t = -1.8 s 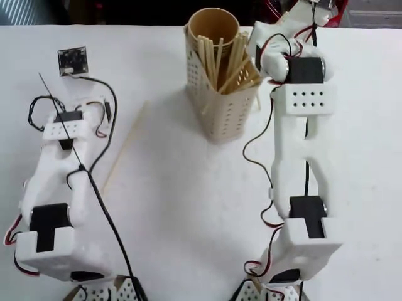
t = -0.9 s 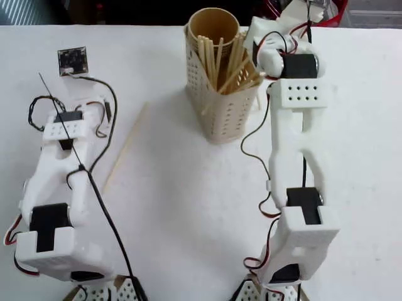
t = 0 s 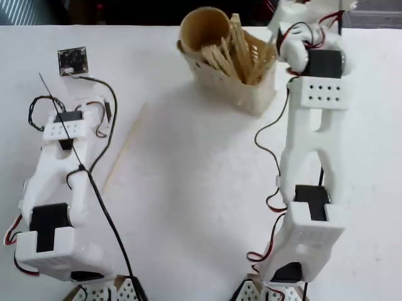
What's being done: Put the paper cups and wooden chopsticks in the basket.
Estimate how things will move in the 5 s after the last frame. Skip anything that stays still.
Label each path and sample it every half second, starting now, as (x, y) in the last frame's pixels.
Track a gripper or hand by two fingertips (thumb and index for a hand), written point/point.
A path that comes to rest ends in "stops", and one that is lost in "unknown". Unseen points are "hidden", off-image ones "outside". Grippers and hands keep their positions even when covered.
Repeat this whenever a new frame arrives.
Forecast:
beige perforated basket: (231, 73) (267, 92) stops
stack of brown paper cups: (210, 43) (282, 122) stops
wooden chopstick: (261, 63) (322, 100) stops
bundle of wooden chopsticks: (238, 64) (298, 105) stops
left gripper: (109, 123)/(100, 124) (110, 123)/(101, 124) (113, 124)/(104, 125) (124, 134)/(115, 135) (131, 140)/(122, 140) (133, 147)/(123, 153) (134, 144)/(123, 150) (141, 124)/(129, 132) (210, 87)/(200, 88) (222, 80)/(211, 85) (215, 85)/(205, 87)
right gripper: (275, 42)/(283, 39) (298, 42)/(307, 40) (322, 61)/(334, 63) (316, 125)/(329, 126) (294, 172)/(308, 172) (293, 162)/(308, 167) (295, 140)/(317, 146) (301, 152)/(320, 162) (309, 187)/(327, 194) (305, 194)/(321, 202) (303, 194)/(318, 201)
human hand: outside outside outside outside outside outside outside outside outside (120, 293)/(108, 284) (124, 285)/(112, 275)

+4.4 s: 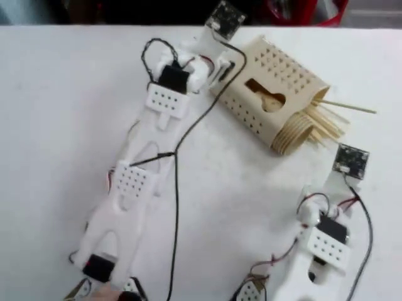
beige perforated basket: (267, 92) (267, 92) (267, 92) (267, 92) (267, 92) (266, 89) (266, 87) (265, 86) (260, 80) (253, 75) (247, 77)
stack of brown paper cups: (282, 122) (282, 122) (282, 122) (282, 122) (282, 122) (281, 118) (279, 115) (278, 113) (272, 108) (266, 102) (259, 105)
wooden chopstick: (321, 101) (321, 101) (321, 101) (320, 102) (320, 102) (319, 99) (318, 98) (317, 96) (310, 89) (301, 84) (293, 88)
bundle of wooden chopsticks: (298, 105) (298, 105) (298, 105) (298, 105) (298, 105) (297, 103) (296, 102) (296, 100) (290, 95) (283, 89) (278, 92)
left gripper: (223, 80)/(212, 84) (217, 84)/(206, 87) (202, 98)/(192, 99) (172, 94)/(162, 96) (114, 105)/(103, 108) (85, 120)/(75, 121) stops
right gripper: (306, 194)/(321, 202) (304, 194)/(319, 201) (303, 194)/(318, 201) (300, 183)/(316, 188) (295, 152)/(315, 159) (288, 127)/(310, 138) (278, 114)/(300, 123) (273, 111)/(292, 123) (272, 112)/(285, 124) (269, 110)/(278, 119) (259, 112)/(267, 121)
human hand: (119, 295)/(107, 286) (124, 287)/(111, 277) (107, 292)/(88, 285) outside outside outside outside outside outside outside outside

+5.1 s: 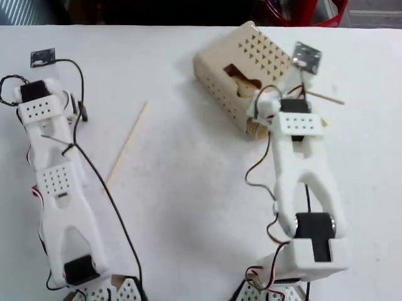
beige perforated basket: (246, 77) (225, 80) stops
stack of brown paper cups: (257, 105) (224, 120) (224, 135) (247, 132) (342, 139) (366, 153) (355, 161) stops
wooden chopstick: (291, 88) (255, 102) (250, 103) (250, 103) (250, 103) (250, 103) (250, 103) (250, 103) (252, 104) (256, 108) (260, 113)
bundle of wooden chopsticks: (276, 93) (247, 98) (242, 105) stops
right gripper: (257, 112)/(265, 121) (216, 132)/(226, 135) (217, 144)/(227, 147) (231, 138)/(241, 141) (326, 139)/(334, 137) (347, 153)/(355, 148) (299, 147)/(308, 133) (240, 133)/(250, 106) (211, 130)/(217, 100) (214, 119)/(219, 95) (217, 108)/(220, 90)

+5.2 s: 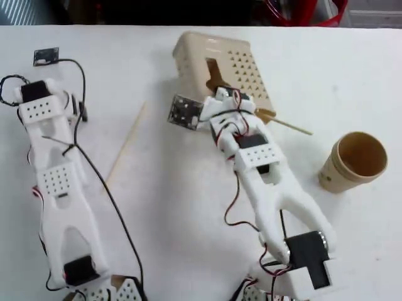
beige perforated basket: (222, 80) (220, 86) (220, 110) (218, 108) (213, 116) (212, 122) (204, 115) (207, 103) (207, 111) (194, 133) (175, 147)
wooden chopstick: (262, 114) (271, 127) (292, 134) (276, 150) (269, 160) (270, 166) (267, 140) (268, 96) (257, 107) hidden hidden
bundle of wooden chopsticks: (239, 105) (228, 124) (236, 139) (223, 145) (214, 155) (217, 161) (213, 146) (219, 124) (218, 129) (200, 151) (179, 169)
left gripper: (86, 121)/(76, 122) (86, 121)/(76, 122) (86, 121)/(76, 122) (86, 121)/(76, 122) (86, 121)/(76, 122) (86, 121)/(76, 122) (120, 101)/(109, 105) (151, 103)/(140, 106) (155, 112)/(144, 113) (144, 115)/(133, 114) (125, 119)/(114, 118)
right gripper: (218, 103)/(221, 88) (219, 91)/(225, 78) (223, 98)/(232, 87) (218, 92)/(228, 81) (211, 96)/(219, 84) (212, 103)/(220, 92) (200, 94)/(208, 83) (192, 84)/(200, 73) (186, 89)/(195, 79) (175, 107)/(184, 96) (160, 124)/(168, 112)

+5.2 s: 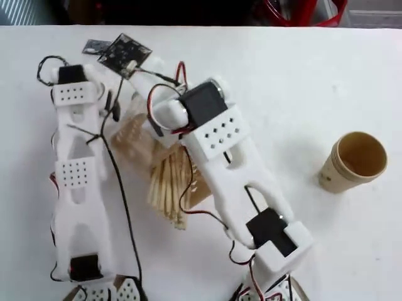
beige perforated basket: (166, 150) (175, 129) (183, 108) (190, 94) (195, 91) (199, 88) (202, 87) stops
stack of brown paper cups: (354, 162) (354, 162) (354, 162) (354, 162) (354, 162) (354, 162) (354, 162) (352, 162) (345, 162) (317, 112) (246, 39)
wooden chopstick: hidden hidden hidden (236, 110) (232, 93) (228, 77) (226, 68) stops
bundle of wooden chopsticks: (171, 176) (178, 153) (186, 130) (193, 111) (200, 98) (206, 85) (210, 77) stops
left gripper: (117, 121)/(106, 120) (126, 125)/(115, 122) (135, 129)/(125, 125) (140, 128)/(131, 125) (139, 121)/(129, 120) (138, 114)/(127, 115) (138, 115)/(127, 117) (136, 121)/(126, 120) (134, 120)/(123, 119) (132, 118)/(121, 118) (131, 117)/(121, 117)
right gripper: (152, 130)/(160, 118) (165, 111)/(173, 100) (177, 92)/(186, 82) (206, 87)/(217, 78) (261, 101)/(275, 95) (315, 116)/(333, 111) (349, 135)/(372, 136) (353, 153)/(378, 161) (352, 161)/(368, 168) (327, 115)/(338, 115) (258, 44)/(271, 39)

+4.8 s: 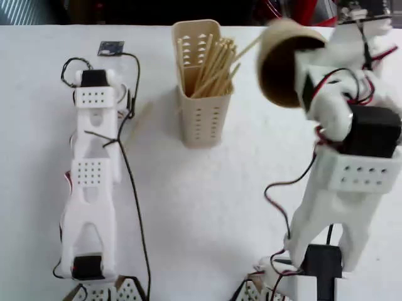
beige perforated basket: (202, 87) (202, 87) (202, 87) (202, 87) (202, 87) (202, 87) (202, 87) (202, 87) (200, 86) (190, 85) (181, 117)
stack of brown paper cups: (293, 62) (212, 30) (203, 31) (224, 33) (253, 48) (283, 62) (294, 69) stops
wooden chopstick: (226, 68) (226, 68) (226, 68) (226, 69) (227, 72) (228, 75) (229, 77) (229, 77) (224, 76) (208, 72) (208, 125)
bundle of wooden chopsticks: (210, 77) (210, 78) (210, 79) (211, 79) (211, 80) (212, 81) (212, 82) (212, 82) (209, 81) (197, 77) (187, 120)
left gripper: (131, 117)/(121, 117) (131, 117)/(121, 117) (131, 117)/(121, 117) (131, 117)/(121, 117) (131, 117)/(121, 117) (131, 117)/(121, 117) (150, 97)/(139, 98) (182, 62)/(169, 65) (192, 64)/(180, 69) (182, 92)/(170, 96) (171, 114)/(158, 115)
right gripper: (303, 66)/(316, 62) (224, 34)/(236, 28) (212, 35)/(223, 29) (223, 32)/(236, 26) (230, 31)/(247, 25) (236, 30)/(259, 24) (268, 51)/(291, 47) (317, 85)/(339, 87) (322, 97)/(342, 102) (320, 103)/(340, 107) (320, 103)/(340, 107)

